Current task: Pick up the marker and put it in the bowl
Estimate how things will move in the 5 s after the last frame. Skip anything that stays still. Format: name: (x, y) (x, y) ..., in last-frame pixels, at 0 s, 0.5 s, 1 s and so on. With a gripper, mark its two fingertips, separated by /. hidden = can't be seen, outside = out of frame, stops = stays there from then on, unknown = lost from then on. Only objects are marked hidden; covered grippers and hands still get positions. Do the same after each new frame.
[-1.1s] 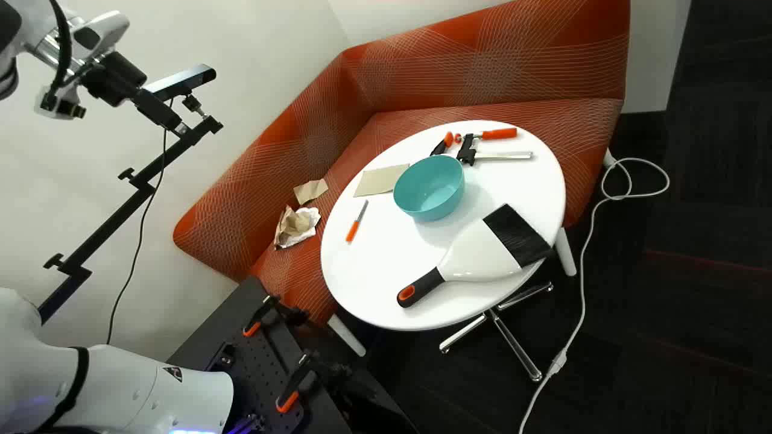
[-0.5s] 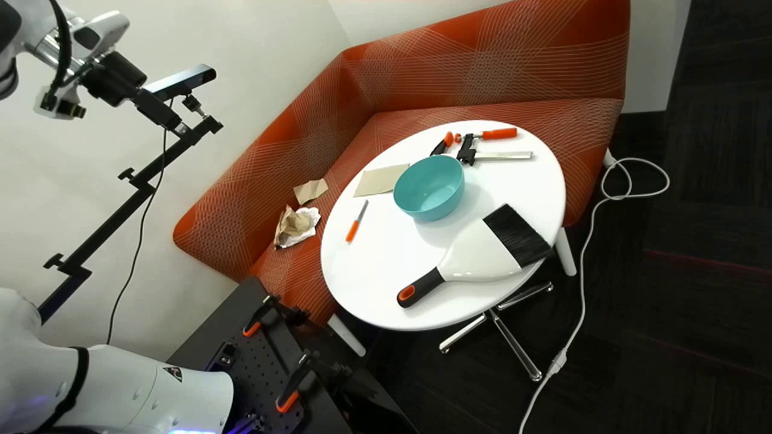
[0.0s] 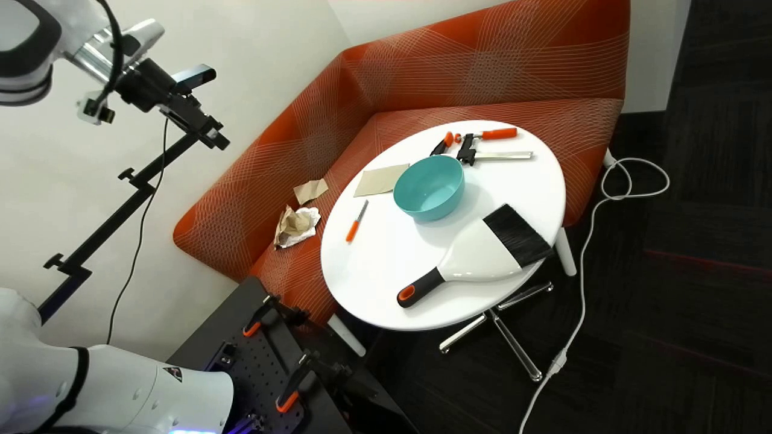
gray marker with orange cap: (357, 222) (357, 222) (357, 222) (357, 222) (357, 222) (357, 222) (357, 222) (357, 222) (357, 213) (356, 197) (355, 181)
gripper: (227, 145)/(216, 145) (283, 166)/(262, 167) (308, 193)/(285, 191) (312, 194)/(289, 193) (335, 204)/(311, 205) (353, 206)/(328, 207) (366, 211)/(341, 211) (371, 215)/(347, 214) (368, 216)/(358, 216) (365, 213)/(361, 213) (359, 181)/(356, 181)

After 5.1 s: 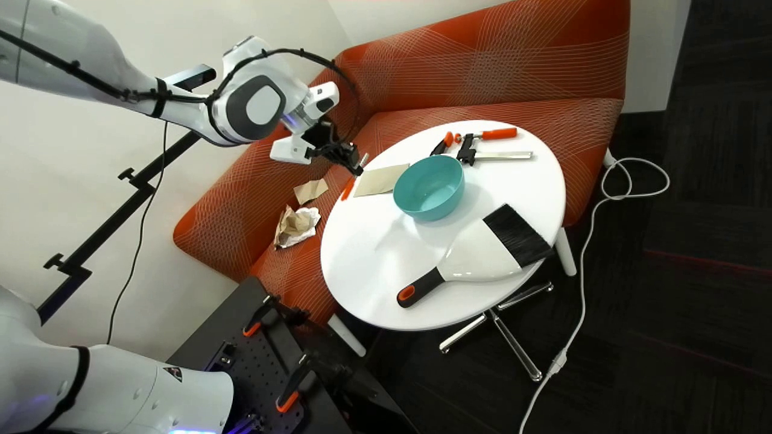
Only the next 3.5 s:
gray marker with orange cap: (355, 177) (373, 166) (390, 156) (394, 159) (409, 167) (424, 178) (433, 193) (433, 193)
gripper: (361, 172)/(358, 172) (382, 147)/(380, 147) (399, 152)/(396, 150) (401, 154)/(399, 153) (417, 158)/(414, 156) (432, 170)/(429, 168) (440, 170)/(427, 162) (442, 168)/(423, 157)

